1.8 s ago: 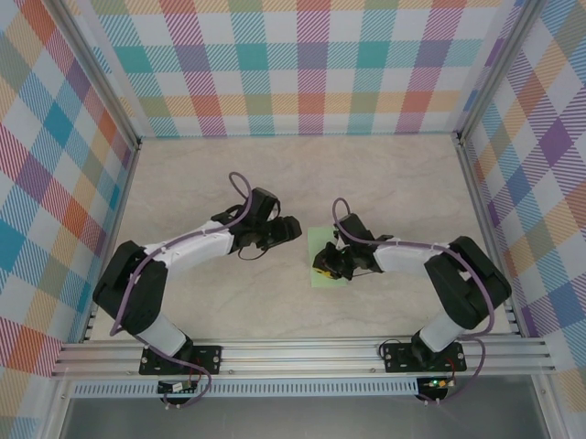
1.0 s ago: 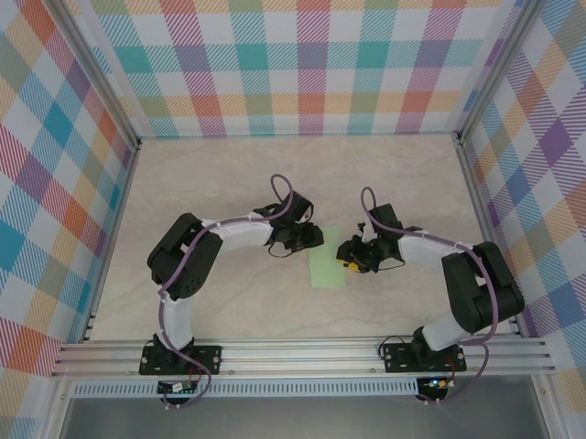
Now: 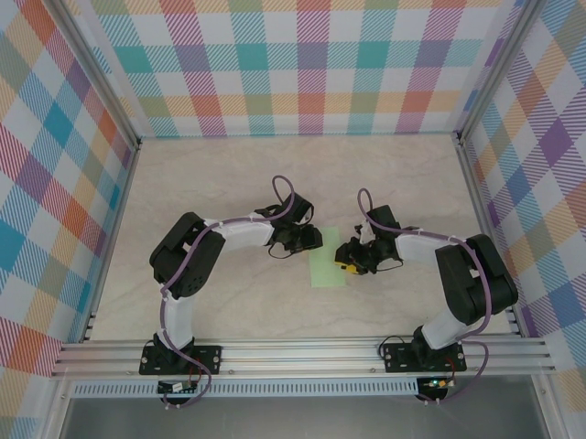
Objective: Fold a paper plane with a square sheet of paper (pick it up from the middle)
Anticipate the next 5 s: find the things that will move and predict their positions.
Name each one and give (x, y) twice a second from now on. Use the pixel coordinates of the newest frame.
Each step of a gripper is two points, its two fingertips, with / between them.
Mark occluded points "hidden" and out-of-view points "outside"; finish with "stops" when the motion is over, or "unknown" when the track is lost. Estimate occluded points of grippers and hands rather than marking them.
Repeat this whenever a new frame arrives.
robot's right gripper: (335, 262)/(342, 266) (337, 259)/(344, 263) (332, 262)/(338, 265) (334, 261)/(342, 265) (337, 259)/(345, 263) (337, 265)/(344, 269) (331, 267)/(338, 271) (340, 275)/(349, 278) (338, 279)/(346, 283) stops

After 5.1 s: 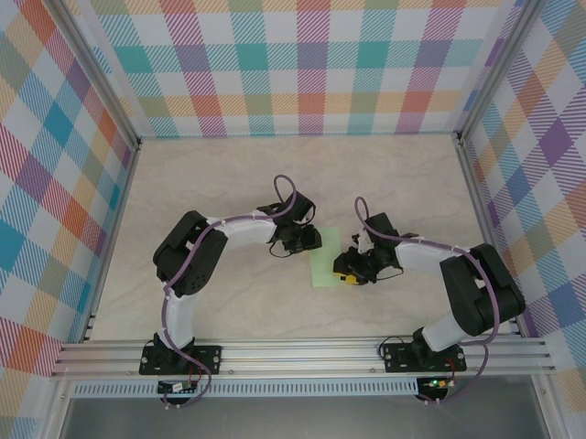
robot's left gripper: (311, 248)/(318, 247) (311, 248)/(318, 247) (311, 248)/(318, 247) (311, 248)/(318, 247) (311, 248)/(318, 247) (311, 248)/(318, 247) (311, 248)/(318, 247) (302, 252)/(313, 250) (305, 261)/(323, 266) (321, 275)/(338, 287) (327, 274)/(331, 277)
robot's right gripper: (333, 273)/(341, 278) (334, 263)/(344, 268) (336, 269)/(344, 273) (332, 270)/(341, 273) (321, 263)/(331, 268) (322, 250)/(335, 259) (325, 254)/(336, 261) (331, 261)/(333, 262) stops

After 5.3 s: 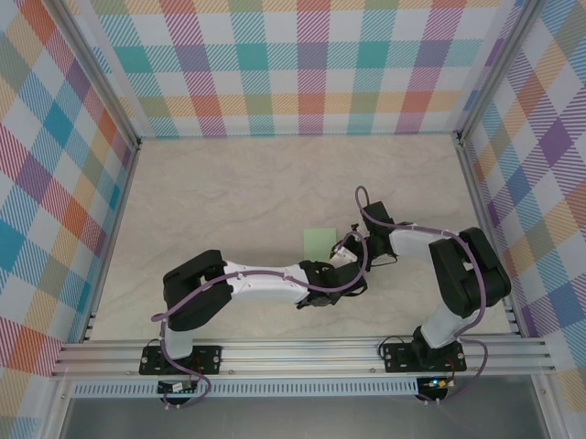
robot's left gripper: (327, 275)/(327, 275) (321, 271)/(321, 271) (321, 268)/(321, 268) (314, 264)/(314, 264) (312, 262)/(312, 262) (312, 261)/(312, 261) (311, 262)/(311, 262) (310, 262)/(310, 262) (310, 263)/(310, 263) (311, 264)/(311, 264) (314, 265)/(314, 265)
robot's right gripper: (330, 260)/(336, 264) (338, 247)/(342, 249) (322, 242)/(325, 243) (326, 247)/(328, 248) (326, 247)/(328, 248) (326, 247)/(328, 248) (325, 247)/(329, 248) (325, 247)/(329, 248) (328, 240)/(333, 242) (327, 270)/(329, 271) (312, 279)/(314, 280)

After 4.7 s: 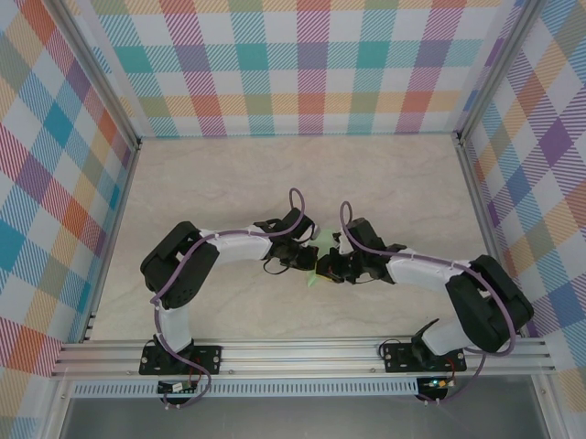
robot's right gripper: (315, 272)/(317, 273) (313, 280)/(315, 281) (317, 282)/(320, 283) (317, 280)/(320, 282) (318, 280)/(321, 282) (319, 281)/(322, 283) (319, 281)/(322, 283) (319, 279)/(322, 281) (314, 278)/(316, 279) (318, 283)/(320, 284) (315, 278)/(317, 279)

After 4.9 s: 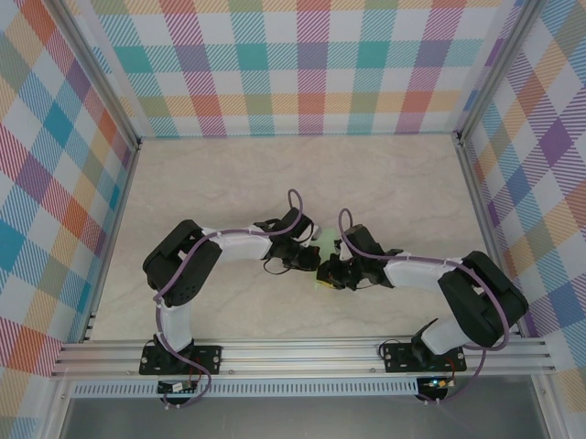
robot's right gripper: (316, 279)/(318, 280) (315, 283)/(317, 285) (315, 283)/(317, 284) (313, 286)/(315, 287) (315, 288)/(315, 288) (318, 285)/(318, 285) (325, 275)/(325, 275) (322, 275)/(322, 275) (325, 267)/(325, 267) (327, 267)/(327, 267) (333, 257)/(333, 257)

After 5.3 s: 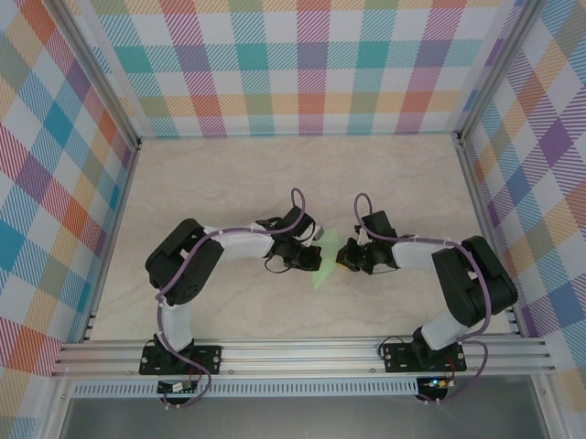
robot's left gripper: (318, 267)/(318, 267) (319, 268)/(319, 268) (319, 268)/(320, 268) (319, 268)/(320, 268) (316, 267)/(320, 268) (315, 250)/(318, 251) (327, 263)/(327, 263) (319, 266)/(319, 266) stops
robot's right gripper: (337, 261)/(337, 261) (336, 255)/(336, 255) (338, 256)/(338, 256) (340, 253)/(340, 253) (340, 254)/(340, 254) (341, 252)/(341, 252) (342, 249)/(342, 249) (330, 276)/(330, 276) (317, 286)/(317, 286) (316, 288)/(316, 288) (321, 280)/(321, 280)

